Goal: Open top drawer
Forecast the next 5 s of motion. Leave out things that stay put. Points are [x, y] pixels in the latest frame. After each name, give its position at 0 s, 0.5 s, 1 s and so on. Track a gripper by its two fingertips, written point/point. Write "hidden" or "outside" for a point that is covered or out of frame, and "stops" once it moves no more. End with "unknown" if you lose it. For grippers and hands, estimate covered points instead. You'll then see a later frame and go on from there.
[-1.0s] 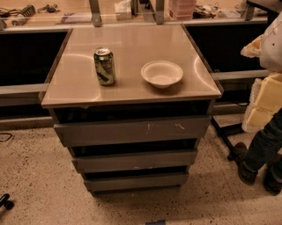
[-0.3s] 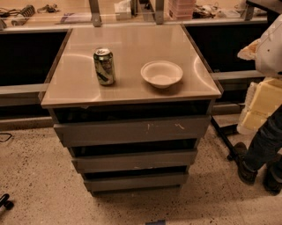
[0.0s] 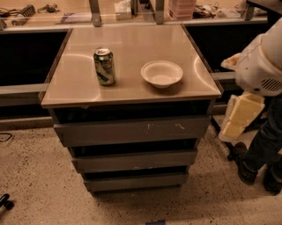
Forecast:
robot gripper: [222, 65]/[224, 139] [194, 84]/[195, 152] [172, 100]/[175, 162] [166, 107]/[169, 165] [166, 108]/[170, 165] [164, 109]/[168, 163] [162, 110]/[165, 160] [159, 112]/[162, 158] [155, 113]/[158, 157] [155, 117]/[160, 158] [156, 120]/[163, 161]

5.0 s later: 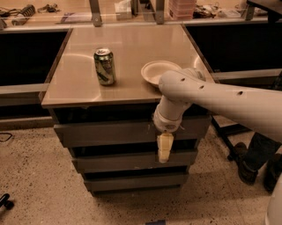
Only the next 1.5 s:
gray drawer: [132, 128] [133, 132] [133, 138] [133, 142]
robot gripper: [156, 120]/[163, 161] [157, 126]/[167, 167] [159, 135]/[172, 174] [160, 141]/[175, 180]

